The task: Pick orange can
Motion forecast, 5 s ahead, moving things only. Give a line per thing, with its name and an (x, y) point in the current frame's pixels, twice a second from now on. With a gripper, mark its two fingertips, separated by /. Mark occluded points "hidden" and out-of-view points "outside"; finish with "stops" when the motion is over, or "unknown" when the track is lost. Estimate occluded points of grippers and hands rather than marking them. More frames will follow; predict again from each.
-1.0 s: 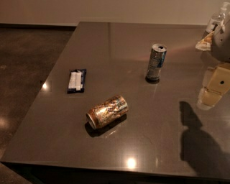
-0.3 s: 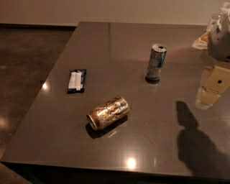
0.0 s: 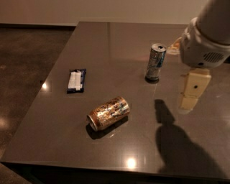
orange can: (109, 114) (108, 112) (108, 112) (109, 113) (107, 112) (108, 113) (109, 113) (108, 111) (111, 107) (114, 93) (118, 80)
robot gripper: (184, 111)/(169, 52) (167, 117)/(145, 60) (151, 122)/(126, 69) (142, 126)/(115, 75) (133, 132)/(105, 83) (127, 135)/(98, 89) (123, 134)/(96, 92) (116, 124)/(102, 98) (117, 117)/(105, 95) (123, 103)/(109, 81) (129, 88)/(113, 67)

